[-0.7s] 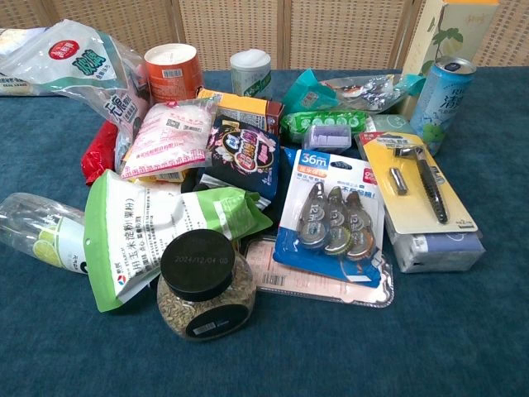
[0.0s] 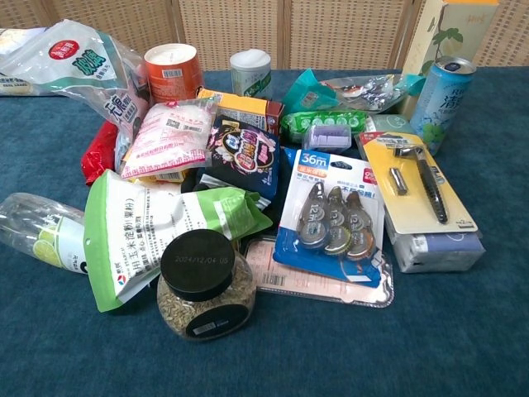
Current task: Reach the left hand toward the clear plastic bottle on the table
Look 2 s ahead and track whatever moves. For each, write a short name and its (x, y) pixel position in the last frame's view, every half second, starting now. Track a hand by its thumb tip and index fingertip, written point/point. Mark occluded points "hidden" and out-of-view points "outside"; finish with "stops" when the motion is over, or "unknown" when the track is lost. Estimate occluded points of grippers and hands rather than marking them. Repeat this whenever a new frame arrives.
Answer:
clear plastic bottle with lime label: (60, 237) (60, 237) (61, 238) (50, 224) (33, 199)
left robot hand: outside (0, 240)/(18, 167) (17, 259)/(77, 197) (26, 246)/(63, 195) (4, 218)/(30, 165)

